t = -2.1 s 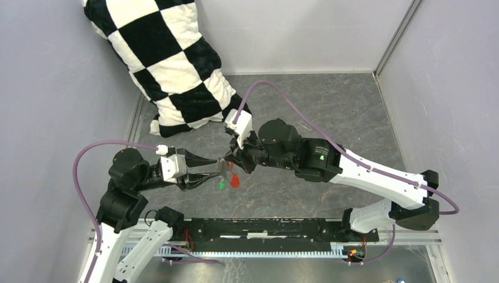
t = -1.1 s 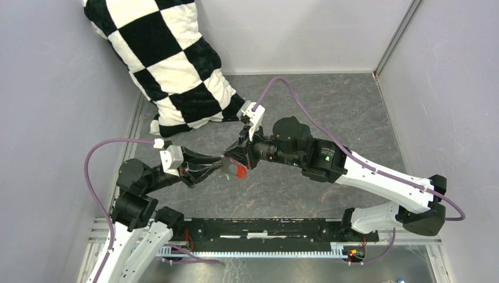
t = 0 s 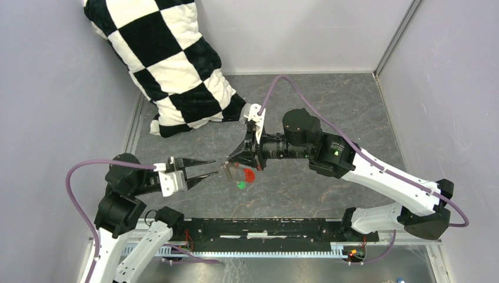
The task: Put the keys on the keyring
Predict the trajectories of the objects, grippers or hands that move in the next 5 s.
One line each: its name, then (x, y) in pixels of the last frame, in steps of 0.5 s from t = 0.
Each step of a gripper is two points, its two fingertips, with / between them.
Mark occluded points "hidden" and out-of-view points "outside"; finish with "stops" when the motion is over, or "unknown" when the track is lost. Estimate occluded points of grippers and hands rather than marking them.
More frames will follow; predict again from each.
metal keyring plate with red handle: (240, 174) (240, 191) (226, 195) (235, 191) (227, 195) (232, 188) (235, 191) (233, 191) (232, 196) (234, 194) (229, 190)
key with green tag: (242, 185) (238, 204) (210, 211) (240, 200) (216, 207) (225, 203) (241, 201) (232, 204) (231, 205) (233, 207) (220, 205)
key with small red tag: (235, 165) (233, 180) (231, 184) (231, 183) (228, 180) (225, 172) (232, 182) (226, 183) (230, 181) stops
robot's left gripper: (216, 162)/(218, 170) (221, 168)/(221, 173) (222, 173)/(222, 178) (222, 178)/(222, 183) (222, 180)/(222, 181) stops
robot's right gripper: (228, 158)/(228, 158) (229, 174)/(229, 174) (224, 179)/(224, 179) (223, 177)/(223, 177) (223, 174)/(223, 174) (224, 174)/(224, 174) (223, 175)/(223, 175) (222, 176)/(222, 176) (223, 175)/(223, 175) (224, 174)/(224, 174) (228, 174)/(228, 174)

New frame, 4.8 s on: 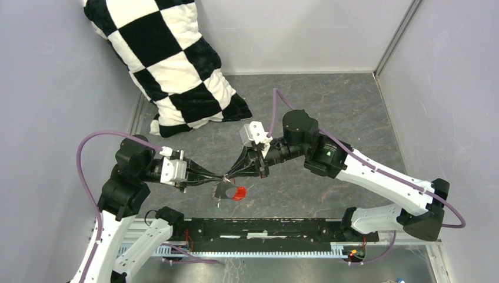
metal keyring plate with red handle: (229, 191) (230, 188) (230, 180) (226, 170) (231, 169) (226, 164) (225, 166) (227, 164) (231, 165) stops
key with green tag: (218, 205) (222, 204) (218, 197) (218, 189) (239, 190) (222, 182) (223, 194) (229, 181) (233, 178) (229, 187) (237, 179)
key with small red tag: (232, 181) (235, 178) (232, 168) (238, 160) (229, 158) (232, 149) (229, 152) hidden hidden hidden hidden
robot's left gripper: (224, 178)/(224, 178) (224, 174)/(224, 174) (224, 164)/(224, 164) (223, 157)/(223, 157) (221, 157)/(221, 157) (222, 149)/(222, 149) (222, 150)/(222, 150) (220, 150)/(220, 150) (219, 149)/(221, 155) (222, 154)/(223, 160) (224, 158)/(224, 162)
robot's right gripper: (226, 174)/(226, 174) (230, 172)/(230, 172) (234, 169)/(234, 165) (237, 169)/(237, 165) (239, 167)/(239, 149) (227, 152)/(228, 137) (222, 152)/(222, 142) (221, 150)/(221, 147) (224, 152)/(224, 152) (224, 158)/(224, 158) (224, 159)/(224, 159)

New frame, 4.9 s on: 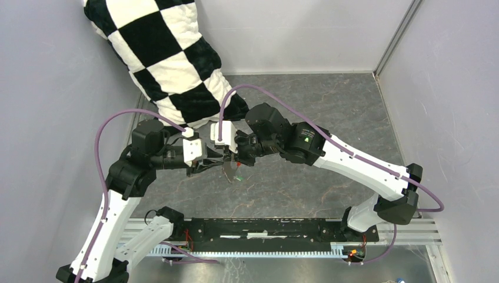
key with green tag: (238, 178) (232, 187) (227, 195) (226, 197) (216, 184) (227, 192) (236, 199) (229, 184) (222, 187) (224, 202) (226, 184)
key with small red tag: hidden hidden hidden hidden (228, 159) (233, 158) (237, 154) (236, 150) (234, 151) (234, 154) (236, 149)
robot's left gripper: (223, 157)/(224, 162) (224, 160)/(224, 161) (224, 159)/(225, 165) (224, 161)/(224, 161) (223, 162)/(223, 162) (223, 161)/(223, 161) (225, 157)/(225, 157) (225, 153)/(225, 153) stops
robot's right gripper: (224, 159)/(224, 159) (223, 160)/(223, 160) (223, 159)/(223, 159) (222, 159)/(222, 159) (223, 162)/(223, 157) (234, 156)/(237, 144) (231, 159)/(232, 150) (236, 143)/(237, 138) (231, 141)/(233, 136) (230, 149)/(231, 146) (237, 149)/(238, 143)

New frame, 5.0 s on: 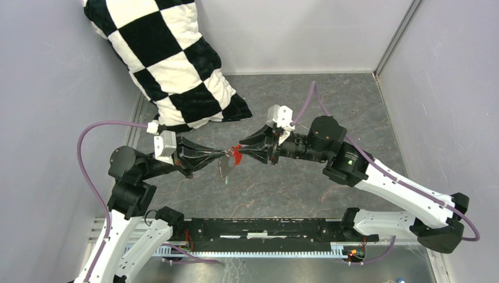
metal keyring plate with red handle: (229, 163) (227, 171) (232, 170) (228, 170) (230, 173) (230, 175) (232, 172) (232, 171) (236, 173) (228, 166) (233, 166)
key with green tag: (226, 180) (223, 205) (234, 183) (230, 181) (232, 189) (229, 200) (236, 187) (237, 180) (239, 198) (222, 188) (240, 193)
key with small red tag: (237, 148) (233, 155) (234, 162) hidden hidden hidden hidden hidden (242, 156) (237, 148) (236, 148)
robot's left gripper: (225, 151)/(225, 151) (225, 151)/(225, 151) (226, 155)/(226, 155) (225, 156)/(225, 156) (222, 148)/(224, 168) (228, 152)/(229, 161) (228, 159)/(228, 163) (227, 162)/(227, 162) (229, 163)/(229, 163) (228, 153)/(228, 153) (229, 154)/(229, 154)
robot's right gripper: (238, 149)/(239, 142) (230, 155)/(230, 150) (228, 155)/(228, 151) (227, 154)/(227, 154) (230, 153)/(230, 153) (232, 157)/(232, 157) (228, 158)/(228, 158) (227, 160)/(227, 160) (242, 159)/(242, 155) (234, 156)/(234, 152) (232, 150)/(232, 148)

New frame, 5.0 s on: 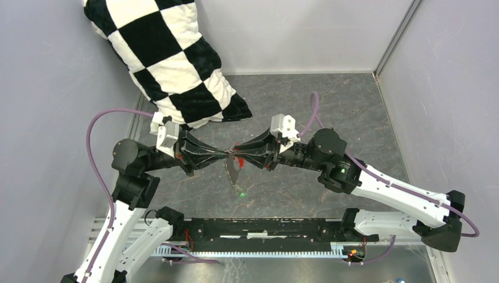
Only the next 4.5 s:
metal keyring plate with red handle: (234, 167) (235, 174) (229, 176) (242, 158) (255, 152) (265, 158) (267, 165) stops
key with green tag: (242, 194) (239, 205) (222, 196) (231, 172) (250, 166) (248, 177) (248, 185) stops
key with small red tag: (236, 148) (241, 159) (238, 163) hidden hidden hidden (257, 152) stops
robot's left gripper: (229, 154)/(229, 154) (229, 159)/(229, 159) (228, 163)/(228, 163) (224, 129)/(233, 153) (215, 130)/(230, 144) (190, 129)/(208, 136) (189, 134)/(206, 141) (188, 139)/(205, 145) (182, 140)/(201, 144) (181, 130)/(199, 132)
robot's right gripper: (234, 150)/(234, 146) (241, 169)/(247, 146) (235, 172)/(234, 166) (249, 160)/(249, 160) (262, 155)/(262, 155) (273, 163)/(277, 161) (299, 140)/(318, 132) (333, 151)/(355, 150) (337, 139)/(359, 141) (339, 139)/(362, 141)

